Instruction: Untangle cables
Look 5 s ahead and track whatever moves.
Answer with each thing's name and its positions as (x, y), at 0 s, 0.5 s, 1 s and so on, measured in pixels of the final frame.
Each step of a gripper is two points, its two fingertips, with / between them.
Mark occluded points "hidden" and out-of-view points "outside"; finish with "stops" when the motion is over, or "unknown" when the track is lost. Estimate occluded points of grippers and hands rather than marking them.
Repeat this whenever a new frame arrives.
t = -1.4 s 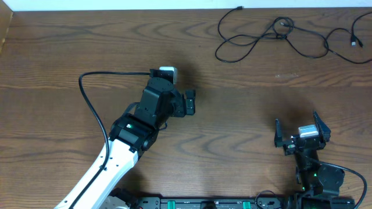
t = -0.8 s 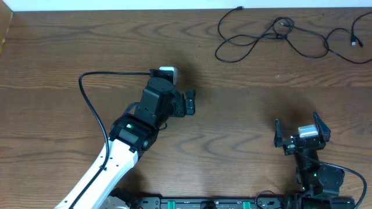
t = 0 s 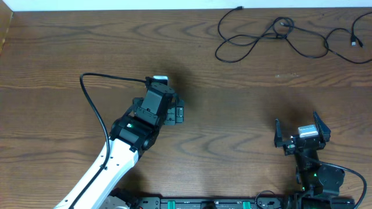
robot's left gripper: (150, 101)/(179, 103) (131, 112)/(160, 112) (119, 125)/(148, 122) (115, 124)/(143, 120) (109, 117)/(138, 114) (122, 116)/(152, 121) (118, 115)/(149, 121) (112, 116)/(143, 119) stops

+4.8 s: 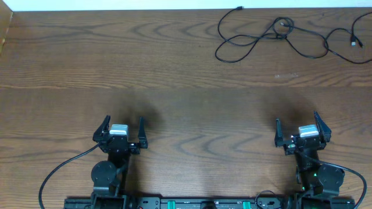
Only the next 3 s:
robot's right gripper: (278, 119)/(312, 113) (288, 115)/(321, 118) (284, 115)/(317, 117) stops

